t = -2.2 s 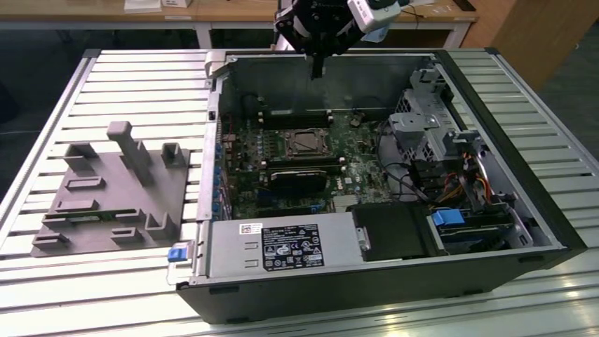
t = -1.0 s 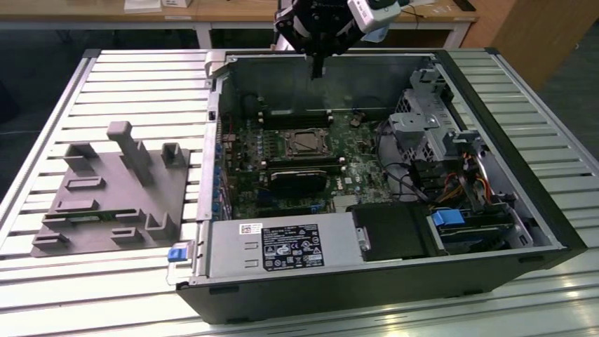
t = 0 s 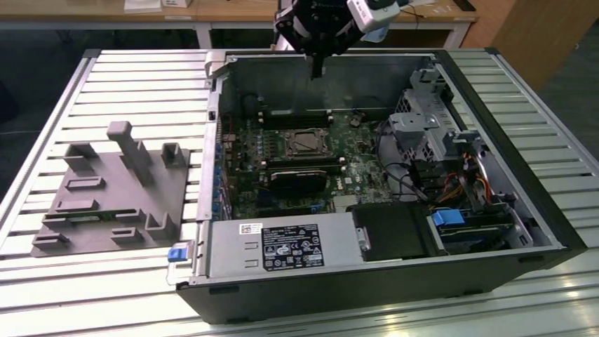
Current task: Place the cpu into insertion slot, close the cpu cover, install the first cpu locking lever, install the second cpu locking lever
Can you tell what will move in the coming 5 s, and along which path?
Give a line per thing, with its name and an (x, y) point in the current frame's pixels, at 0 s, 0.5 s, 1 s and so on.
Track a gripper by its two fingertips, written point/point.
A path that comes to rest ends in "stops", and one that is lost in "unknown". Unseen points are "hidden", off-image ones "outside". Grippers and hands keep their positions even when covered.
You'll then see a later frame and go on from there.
gripper: (314, 87)/(314, 87) (314, 90)/(314, 90) (314, 93)/(314, 93) (314, 94)/(314, 94) (315, 96)/(314, 96) (316, 97)/(316, 97) stops

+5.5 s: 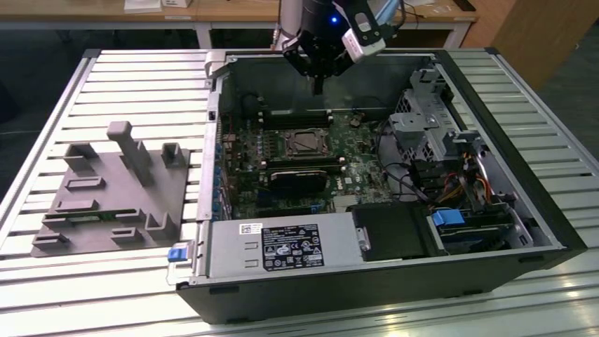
gripper: (317, 102)/(316, 102) (317, 104)/(317, 104) (317, 107)/(317, 107) (317, 111)/(317, 111) (317, 114)/(317, 114) (317, 117)/(316, 117) (316, 120)/(316, 120) (316, 122)/(316, 122) stops

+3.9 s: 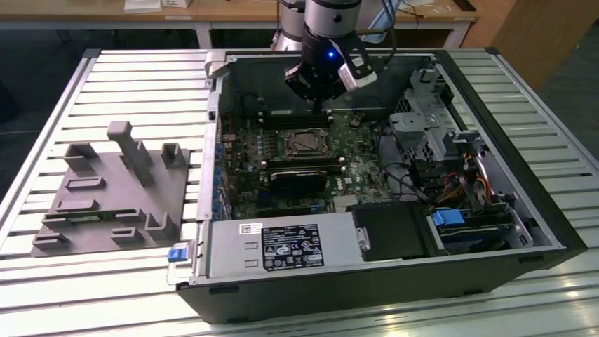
gripper: (316, 123)/(316, 123) (316, 124)/(316, 124) (316, 125)/(316, 125) (316, 126)/(316, 126) (317, 128)/(316, 128) (317, 129)/(317, 129) (318, 132)/(317, 132) (319, 136)/(318, 136) (320, 144)/(320, 144) (320, 148)/(320, 148) (319, 152)/(319, 152)

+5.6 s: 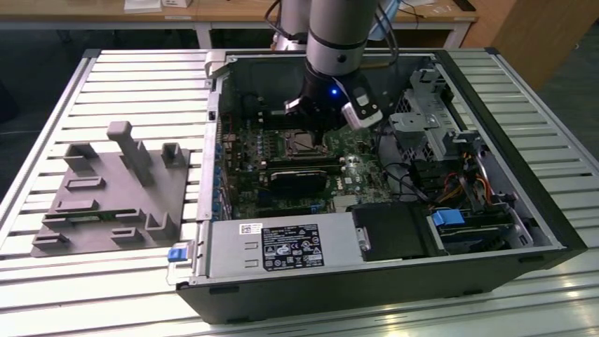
gripper: (318, 153)/(317, 153) (317, 155)/(316, 155) (313, 156)/(312, 156) (311, 157)/(310, 157) (307, 159)/(307, 159) (303, 160)/(303, 160) (299, 162)/(298, 162) (298, 164)/(297, 164) stops

